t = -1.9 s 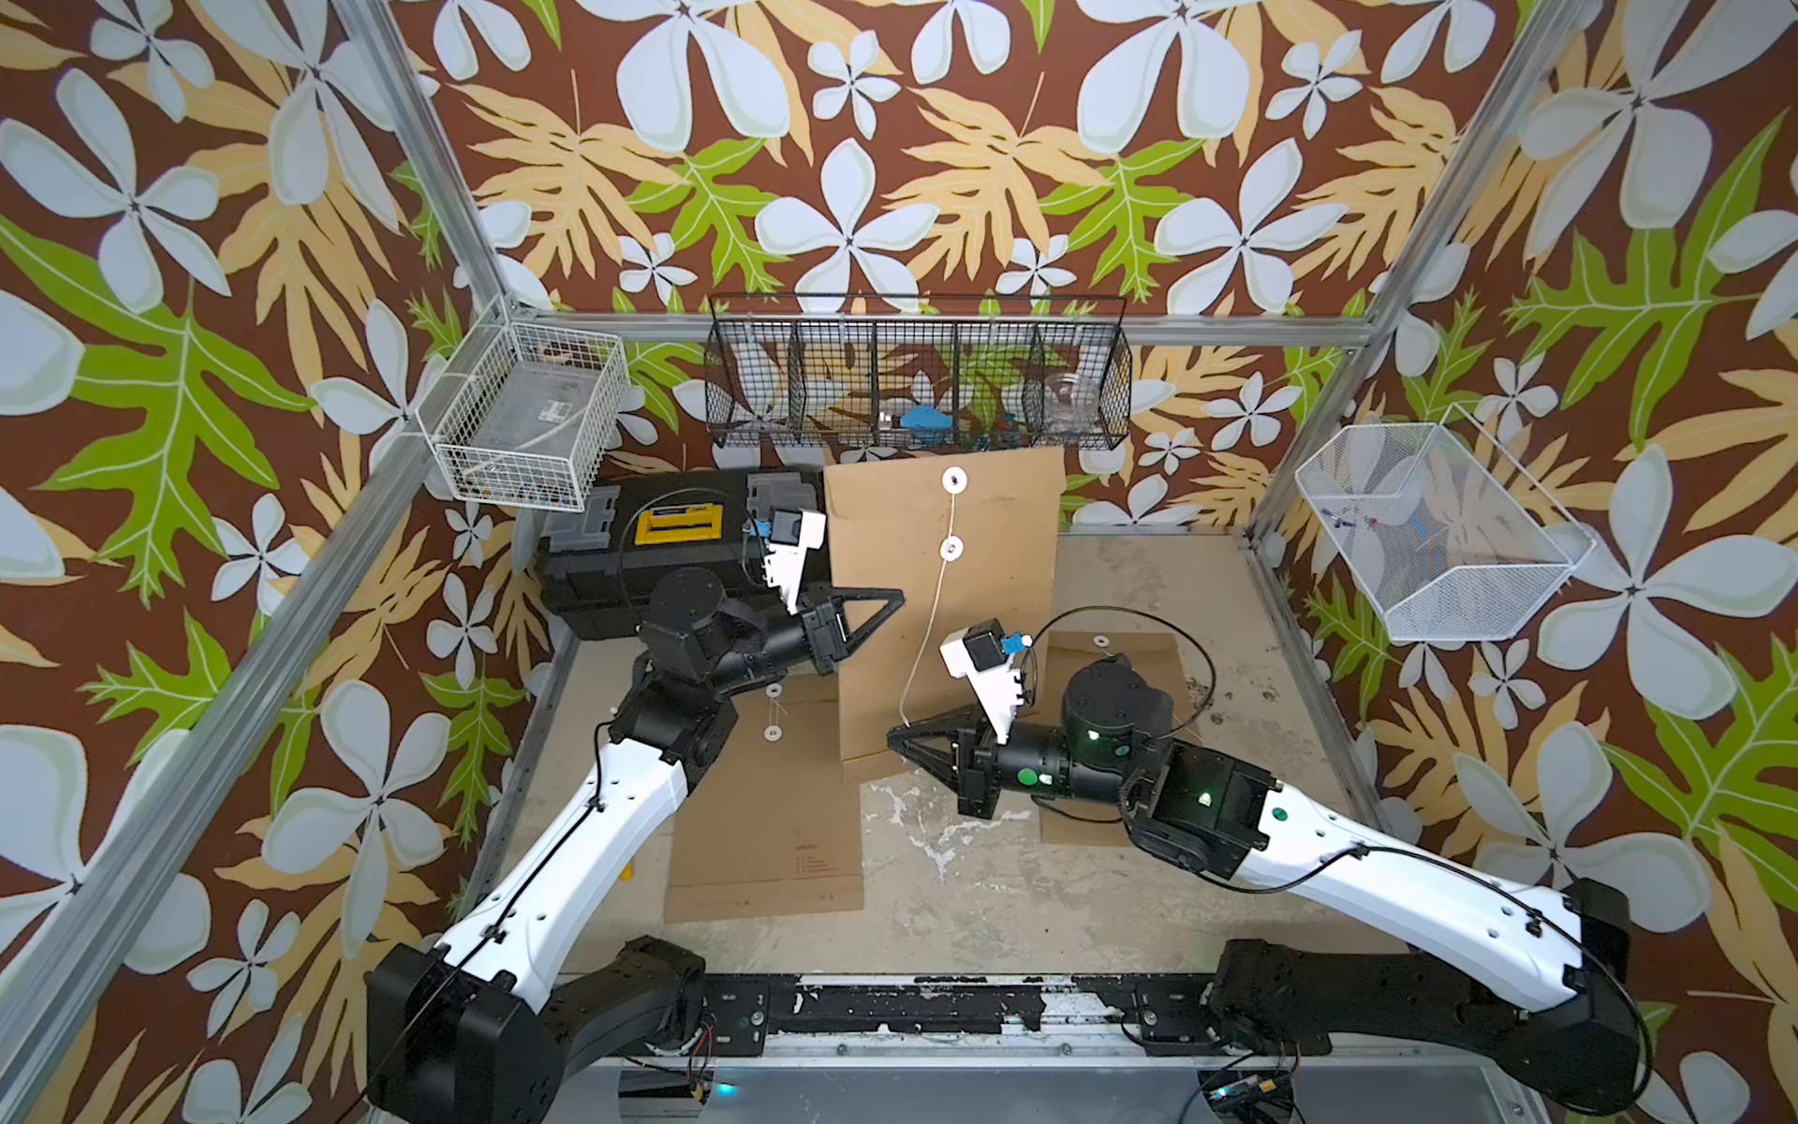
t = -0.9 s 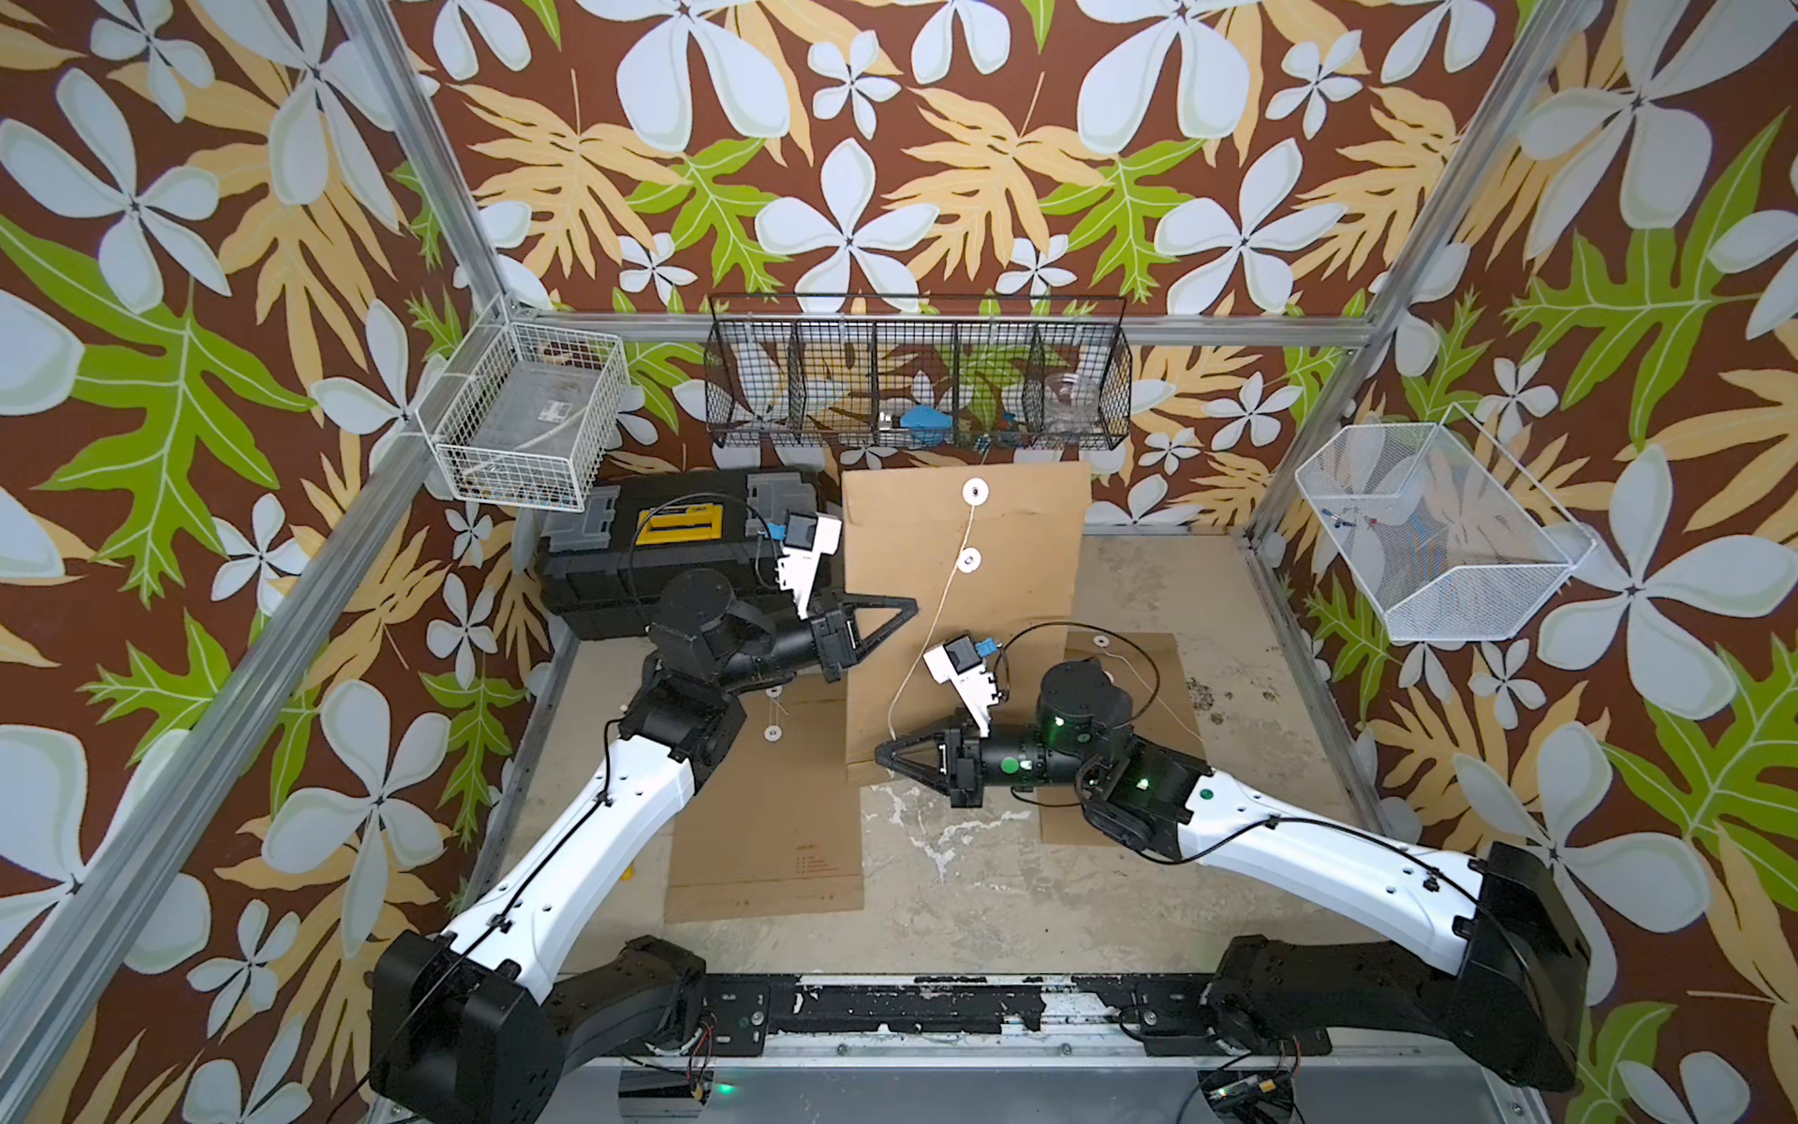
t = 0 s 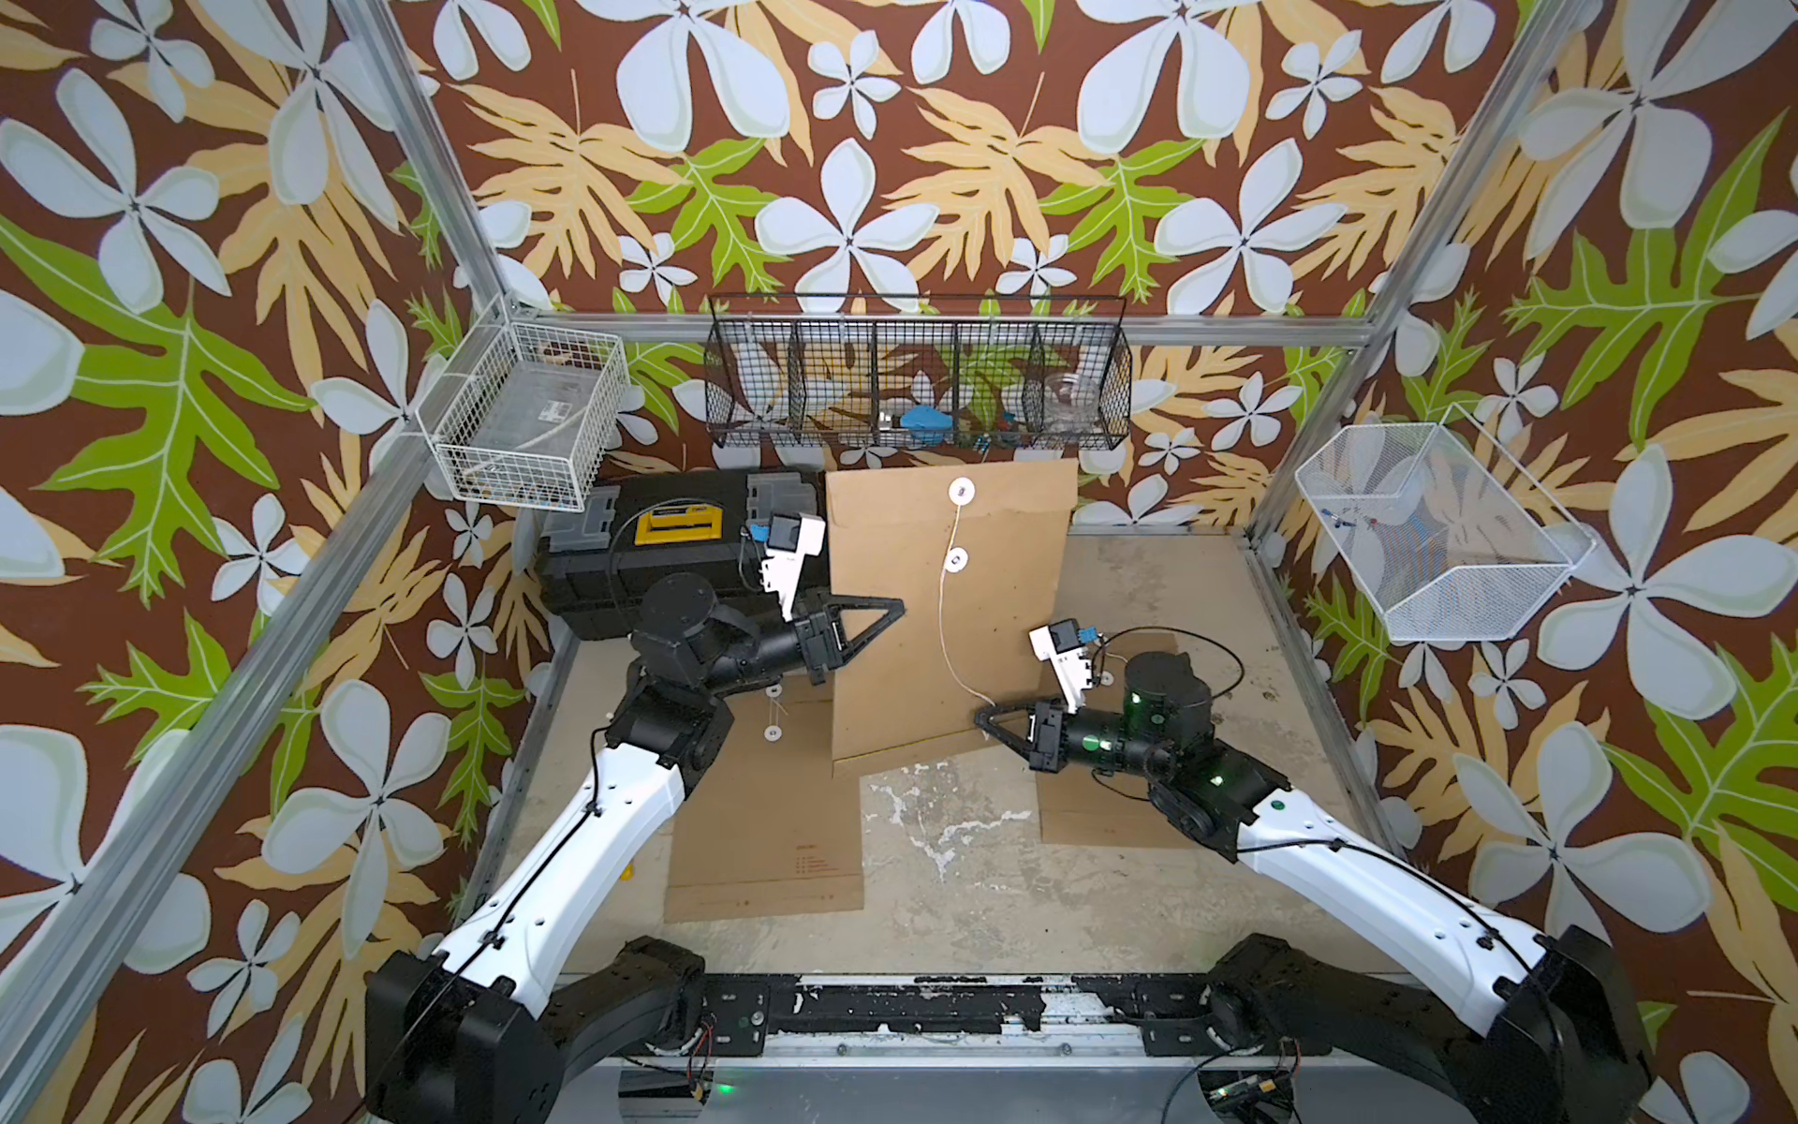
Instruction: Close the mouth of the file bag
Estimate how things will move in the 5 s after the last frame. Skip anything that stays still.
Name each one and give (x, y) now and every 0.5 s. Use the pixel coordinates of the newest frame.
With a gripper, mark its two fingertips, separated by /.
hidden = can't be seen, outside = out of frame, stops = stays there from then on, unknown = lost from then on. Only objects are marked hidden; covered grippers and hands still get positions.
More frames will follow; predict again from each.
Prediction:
robot's right gripper: (976, 718)/(976, 718) (900, 751)/(901, 750) (855, 780)/(856, 779) (890, 754)/(891, 753) (906, 760)/(906, 759) (883, 763)/(883, 763) (843, 796)/(843, 796) (857, 790)/(857, 789) (899, 760)/(899, 760) (959, 721)/(959, 720) (1042, 599)/(1042, 599)

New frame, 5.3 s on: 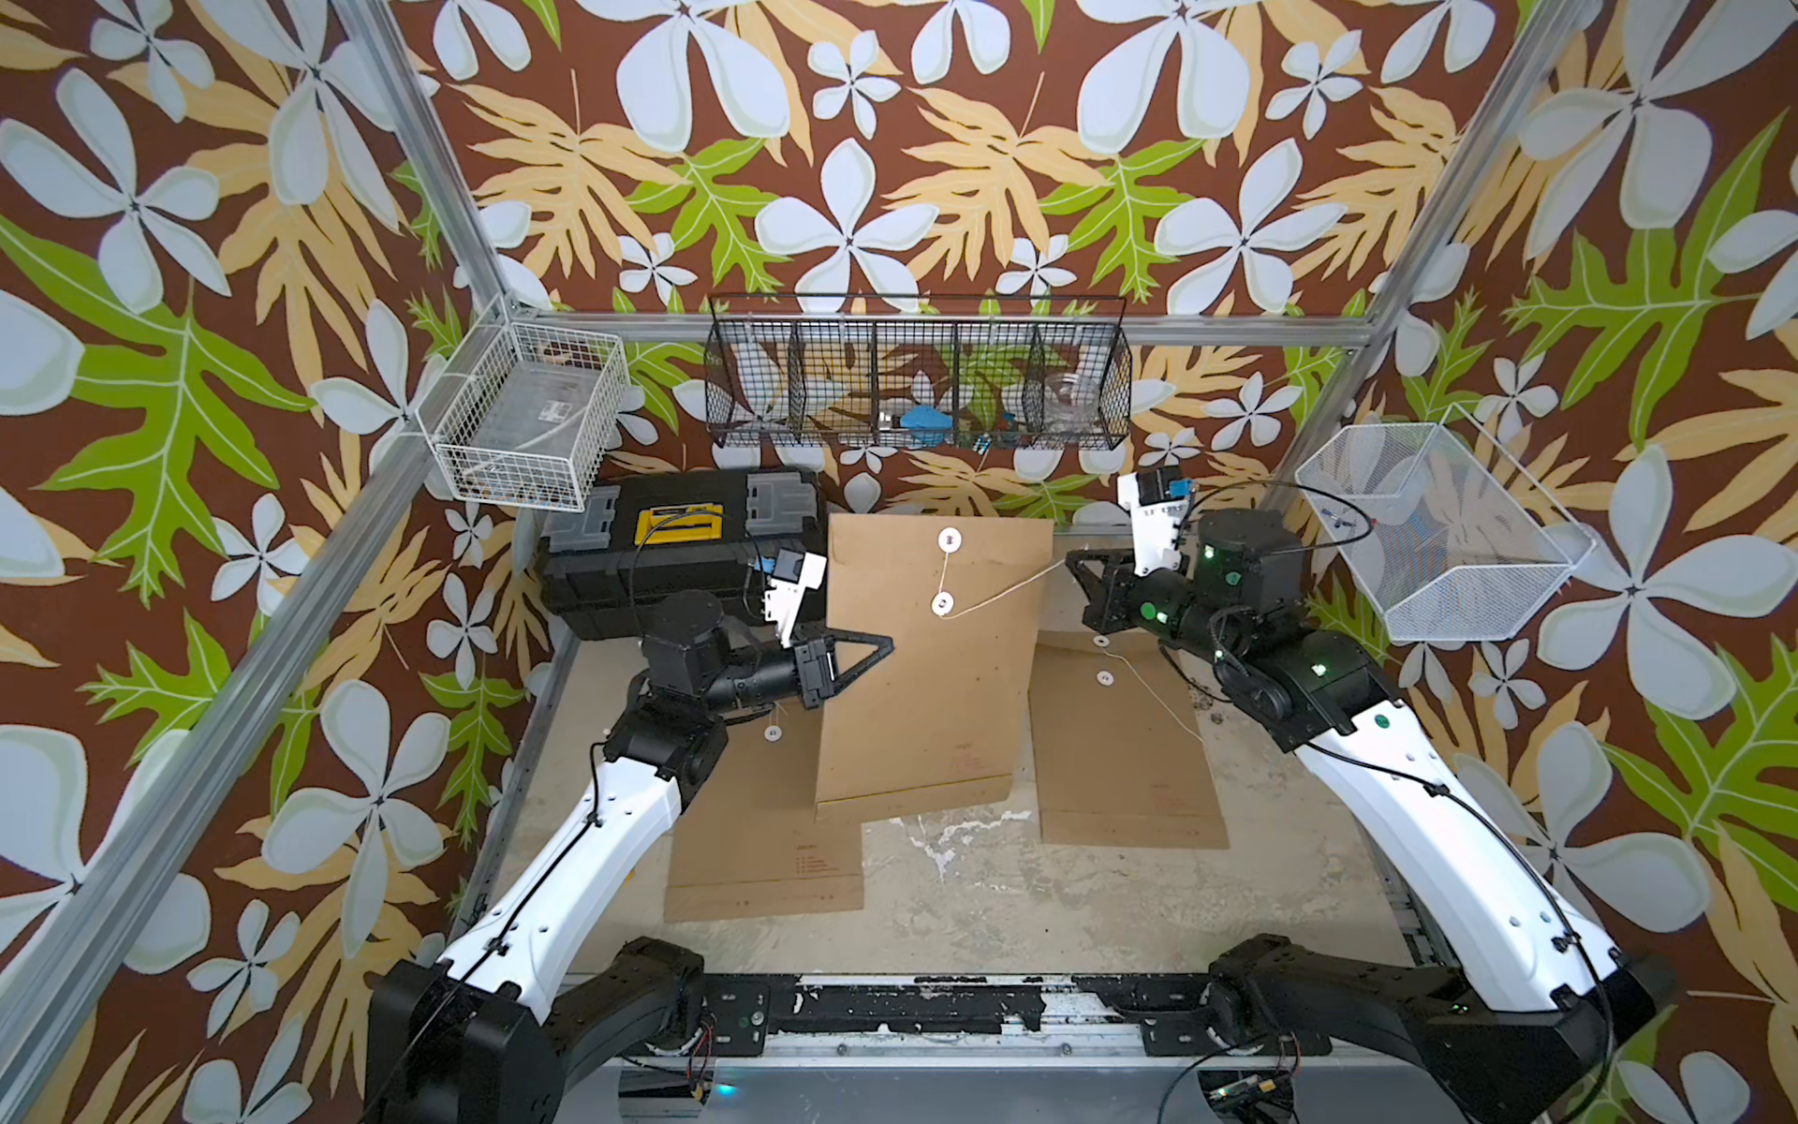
brown paper file bag: (927, 672) (935, 683) (938, 684) (943, 688) (944, 685) (939, 678) (944, 693) (947, 705) (958, 718) (969, 732) (978, 741)
robot's left gripper: (889, 642)/(890, 643) (897, 653)/(898, 653) (898, 656)/(899, 656) (899, 660)/(899, 660) (898, 652)/(898, 652) (894, 643)/(894, 643) (899, 658)/(899, 658) (910, 670)/(911, 670) (934, 709)/(934, 709) (947, 723)/(948, 723) (949, 706)/(949, 707)
robot's right gripper: (1067, 559)/(1068, 559) (1060, 543)/(1061, 543) (1072, 546)/(1074, 546) (1075, 548)/(1076, 548) (1083, 549)/(1084, 549) (1103, 582)/(1105, 582) (1117, 556)/(1119, 556) (1100, 533)/(1101, 533) (1066, 509)/(1068, 509) (997, 517)/(998, 517) (959, 587)/(960, 586)

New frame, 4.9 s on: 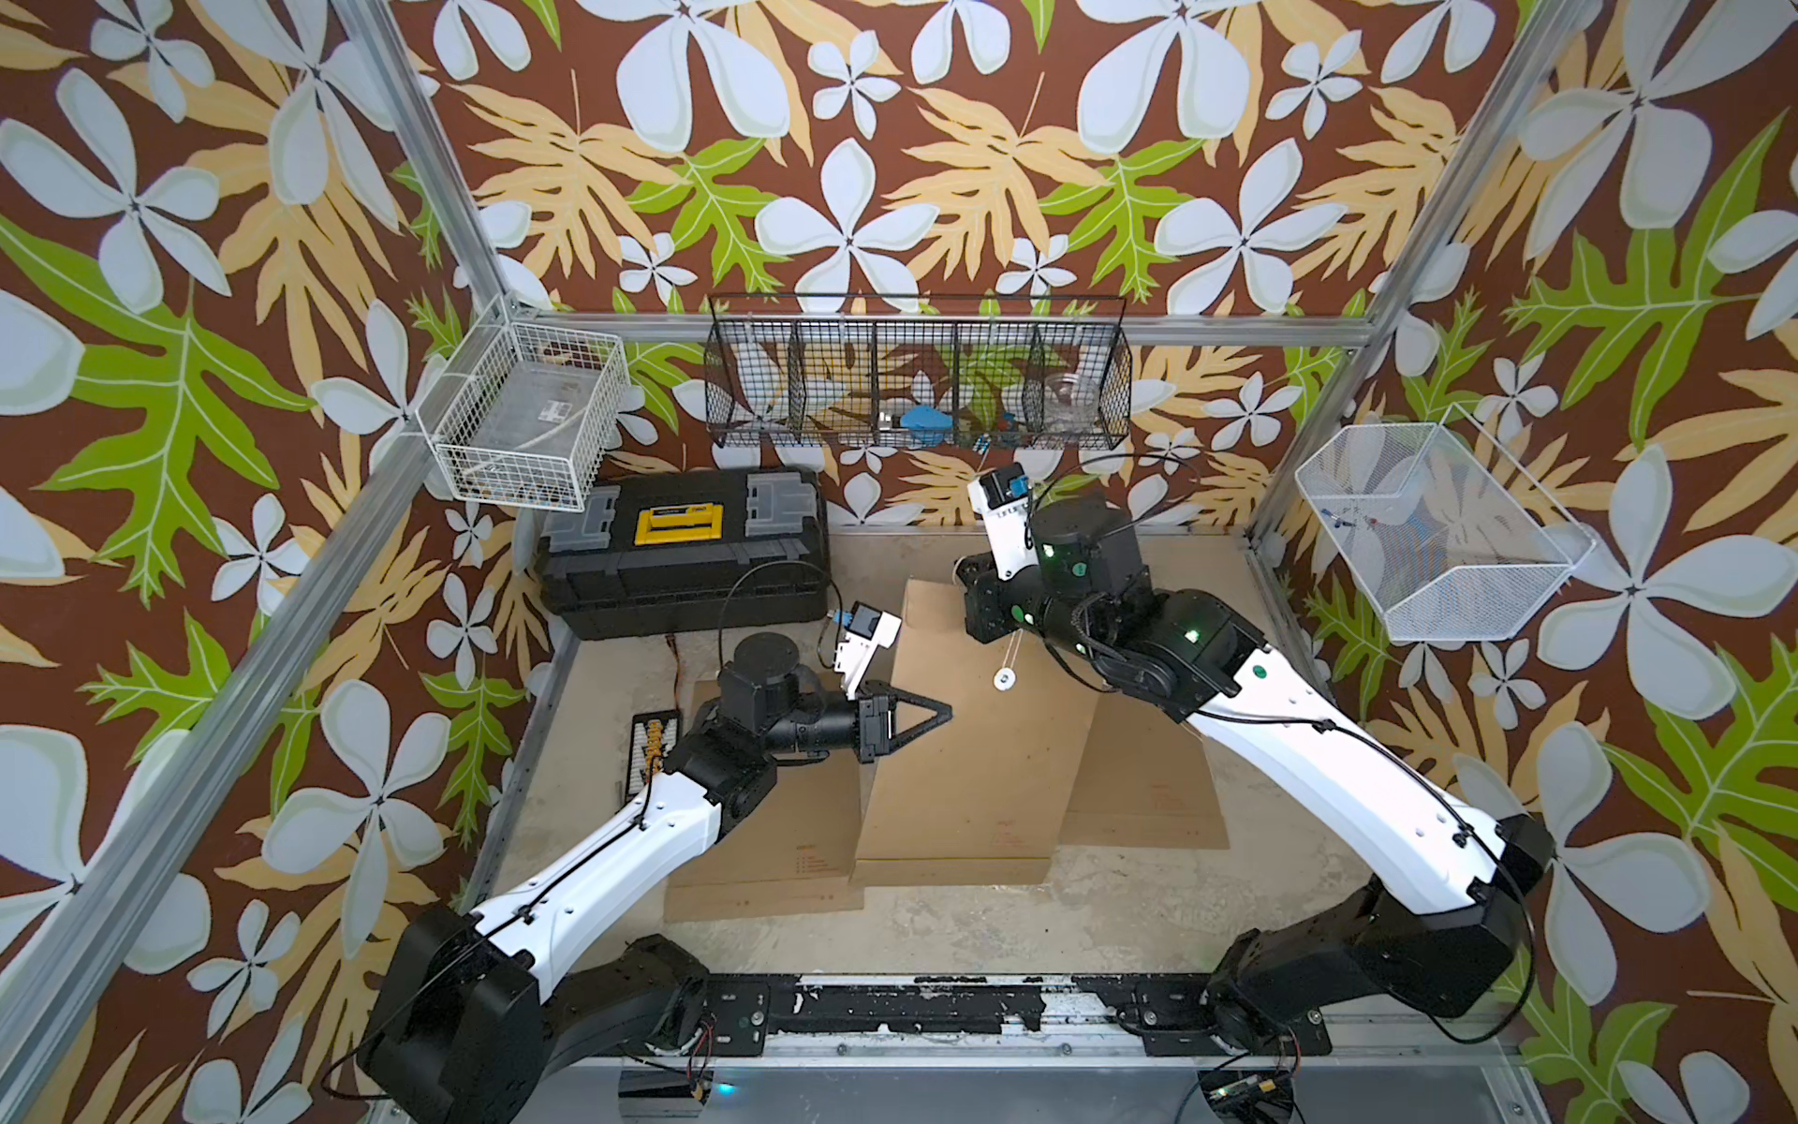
robot's right gripper: (957, 565)/(959, 565) (982, 632)/(983, 631) (983, 656)/(984, 656) (1006, 608)/(1007, 608) (1013, 576)/(1014, 575) (953, 598)/(954, 597) (940, 659)/(941, 658) (975, 686)/(976, 685) (998, 657)/(999, 657) (1041, 627)/(1042, 627) (1049, 583)/(1051, 583)

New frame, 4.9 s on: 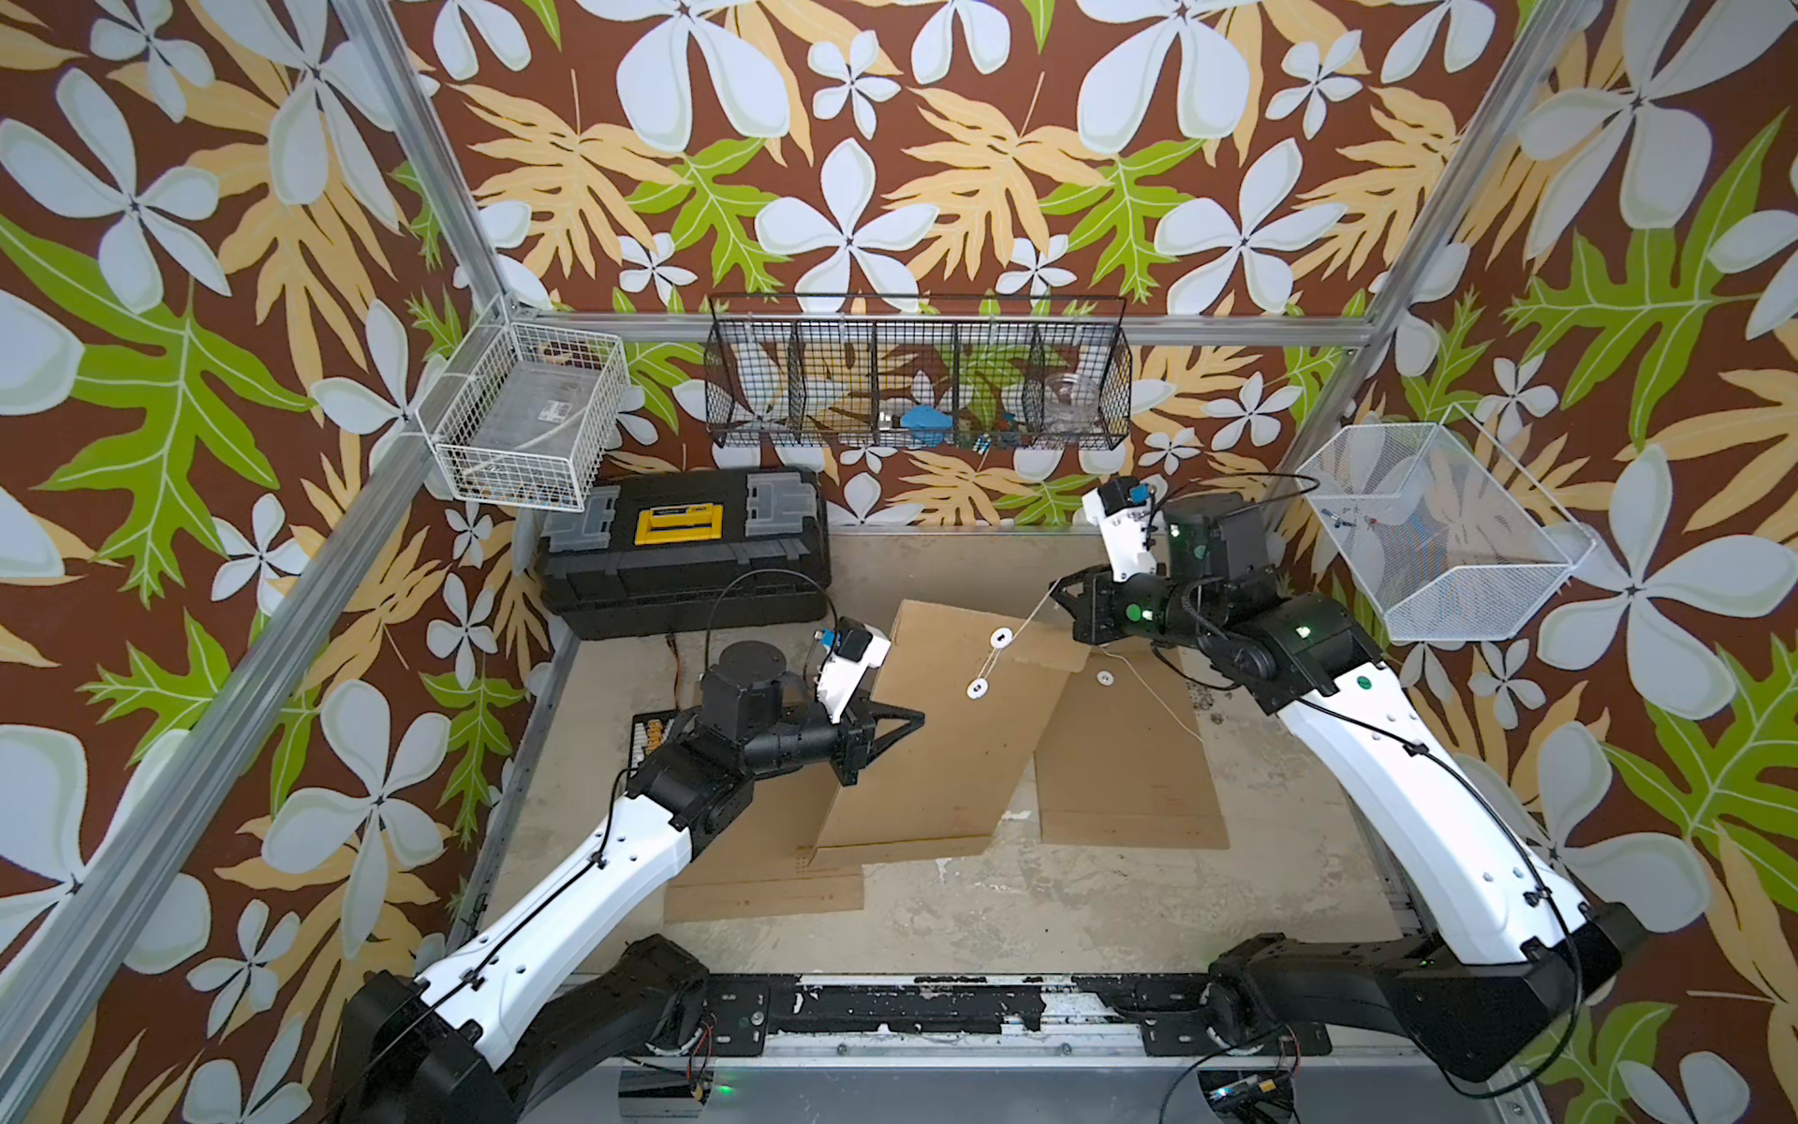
robot's right gripper: (1050, 590)/(1051, 590) (1013, 572)/(1014, 572) (962, 597)/(963, 596) (1046, 570)/(1047, 569) (1054, 566)/(1055, 566) (983, 555)/(984, 554) (950, 605)/(951, 605) (960, 592)/(961, 592) (976, 593)/(977, 593) (965, 598)/(966, 597) (976, 625)/(978, 624)

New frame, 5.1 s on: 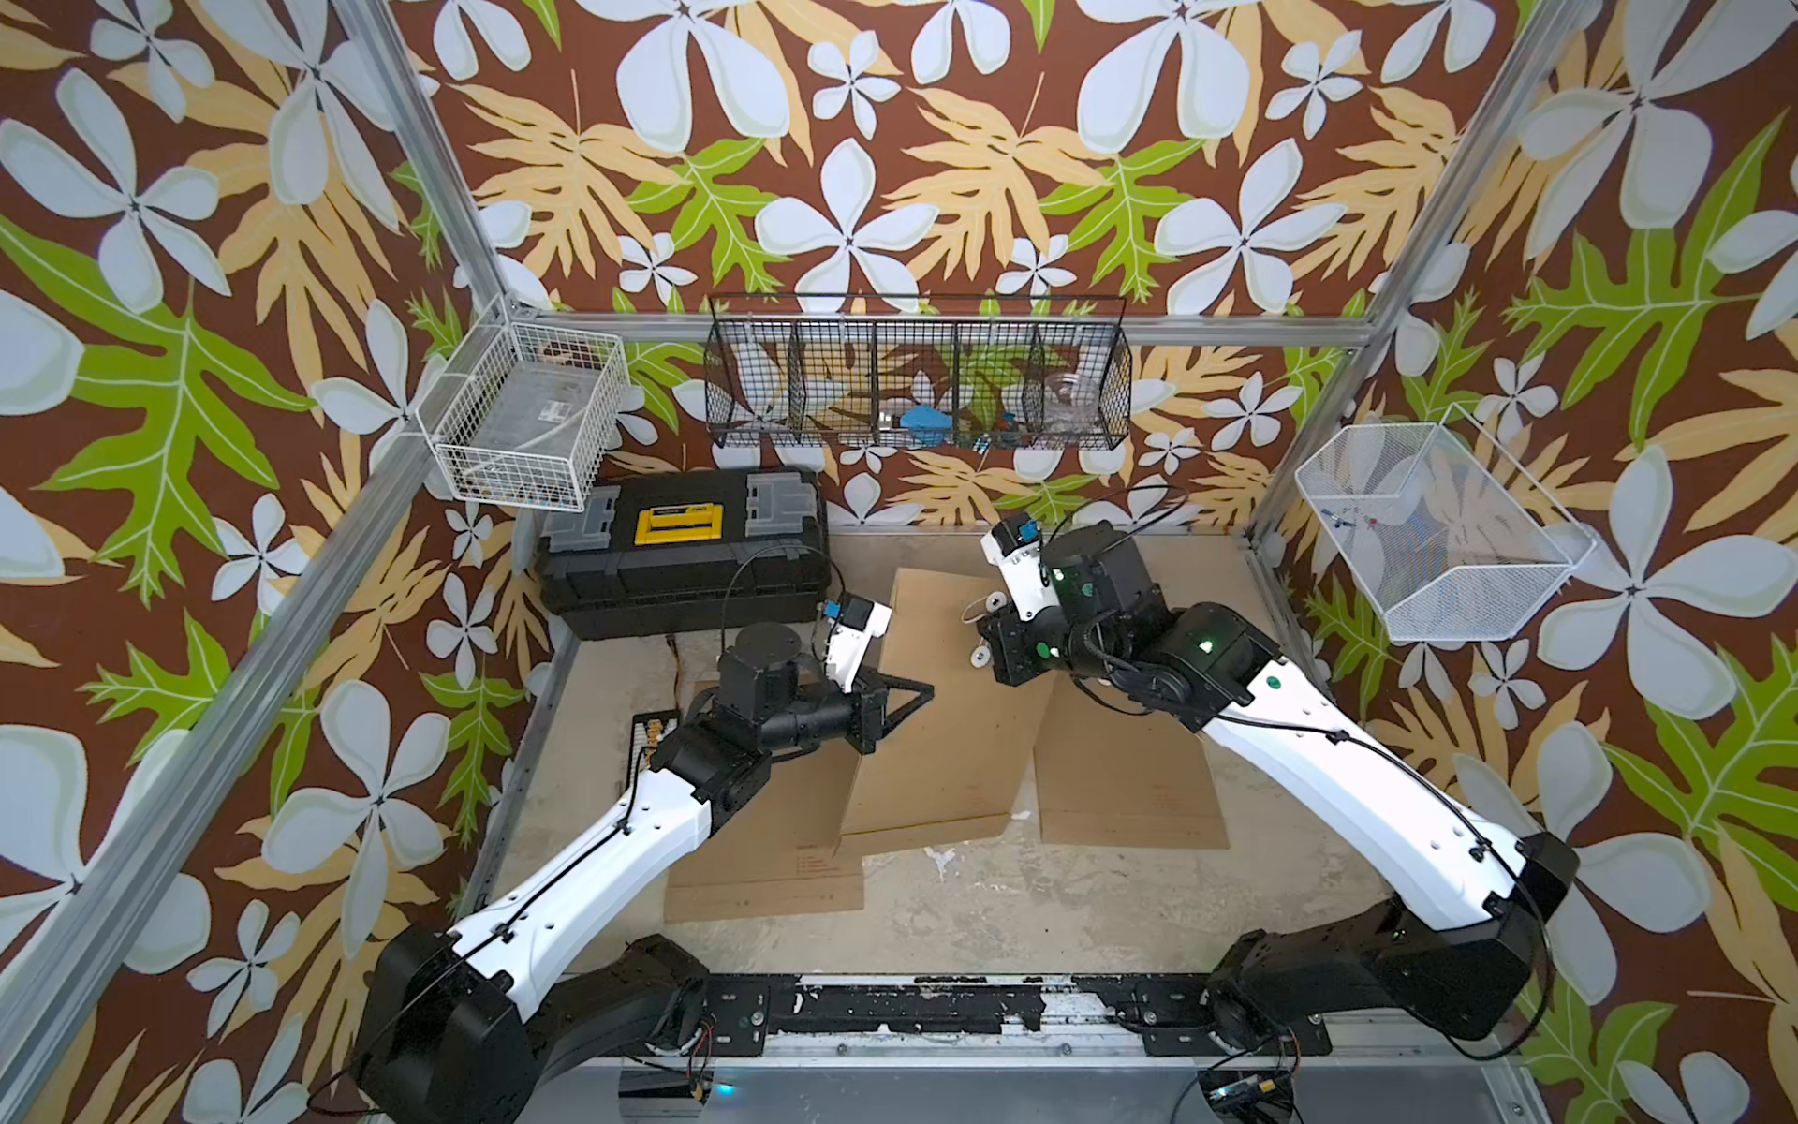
robot's right gripper: (979, 627)/(980, 627) (974, 651)/(975, 651) (989, 644)/(990, 644) (972, 653)/(973, 653) (974, 661)/(975, 661) (1010, 623)/(1012, 623) (1027, 608)/(1028, 608) (1004, 591)/(1005, 591) (982, 597)/(983, 597) (1029, 583)/(1030, 582) (1015, 599)/(1016, 598)

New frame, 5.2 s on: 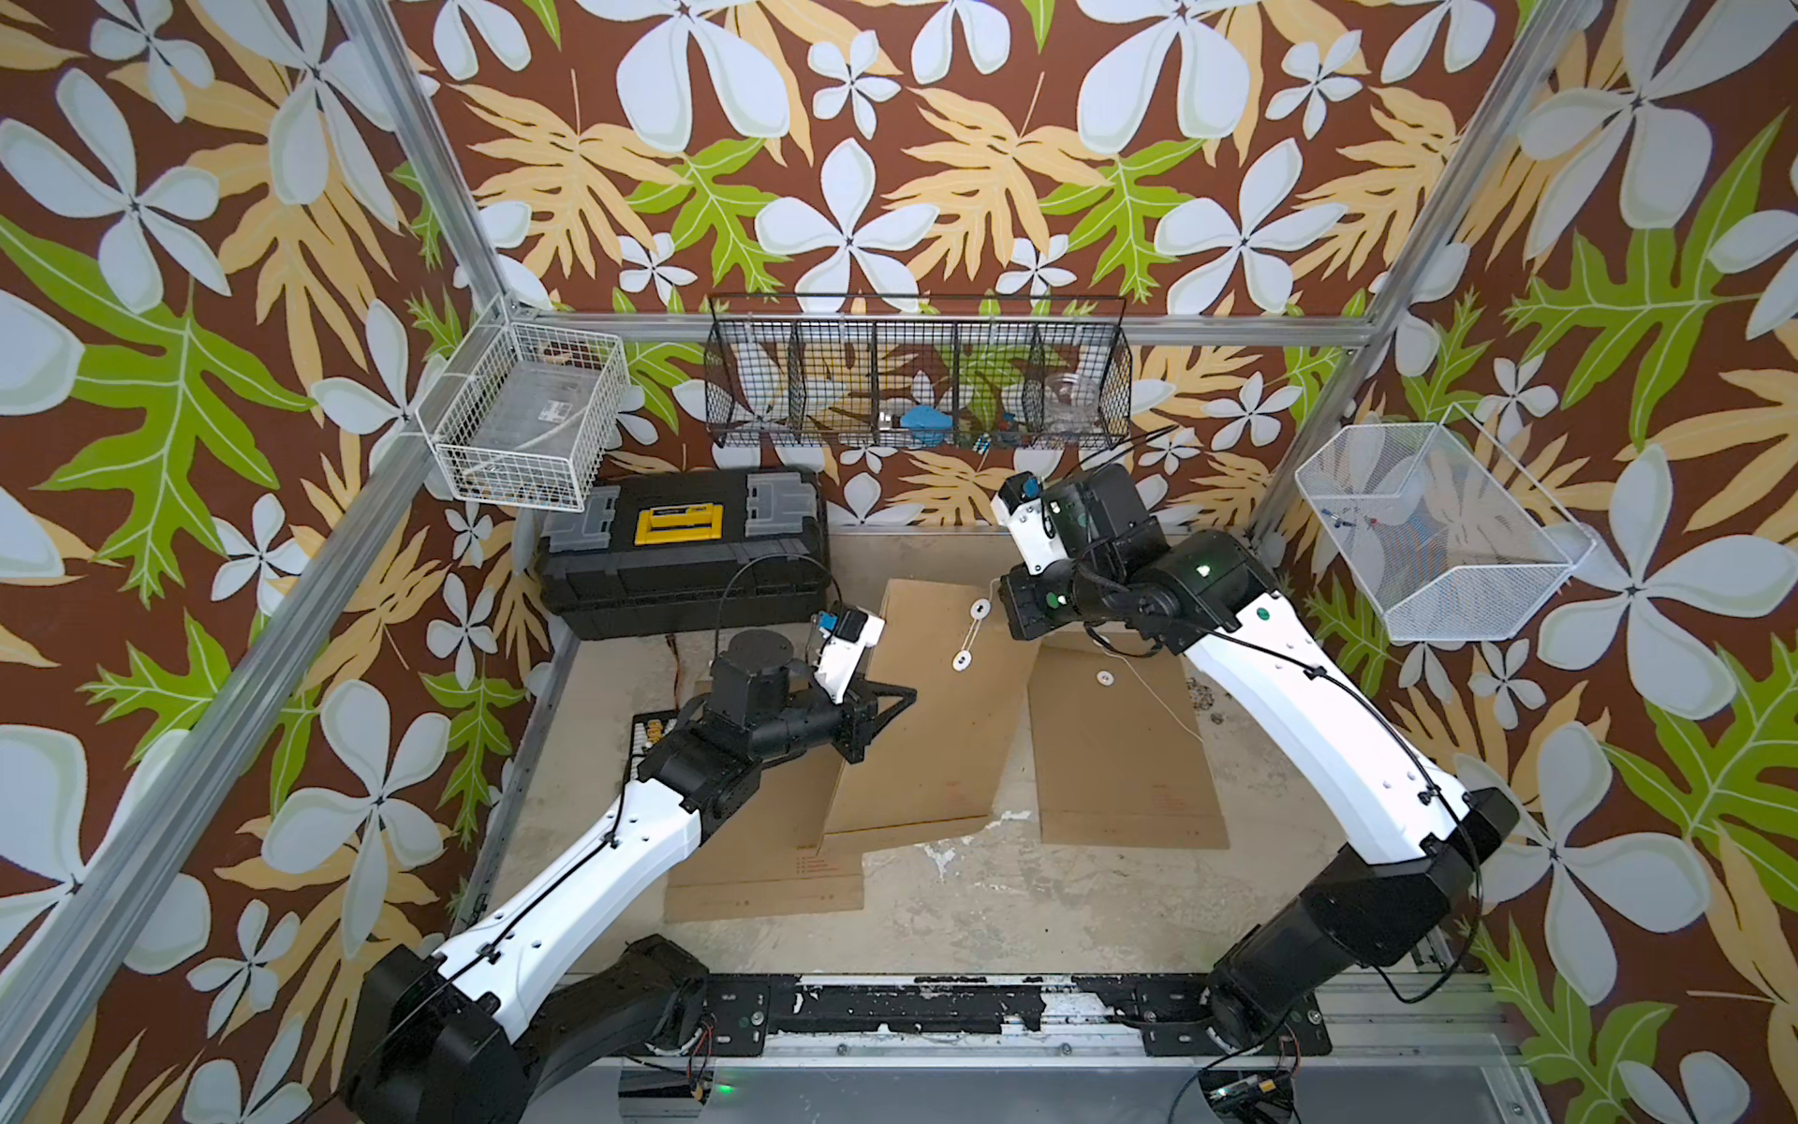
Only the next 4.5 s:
brown paper file bag: (935, 722) (935, 723) (935, 725) (933, 725) (933, 723) (930, 722) (907, 745) (924, 781) stops
robot's left gripper: (913, 696)/(914, 696) (912, 698)/(913, 699) (913, 698)/(914, 698) (912, 695)/(913, 696) (912, 694)/(913, 695) (910, 693)/(911, 694) (879, 704)/(880, 704) (885, 737)/(886, 737) (862, 707)/(895, 705) (843, 681)/(882, 681)
robot's right gripper: (1001, 596)/(1002, 595) (955, 604)/(956, 604) (938, 646)/(939, 646) (959, 655)/(964, 654) (975, 649)/(976, 649) (984, 640)/(995, 639) (1019, 662)/(1049, 661) (1043, 686)/(1078, 685) (1049, 686)/(1088, 687) (1039, 635)/(1066, 663)

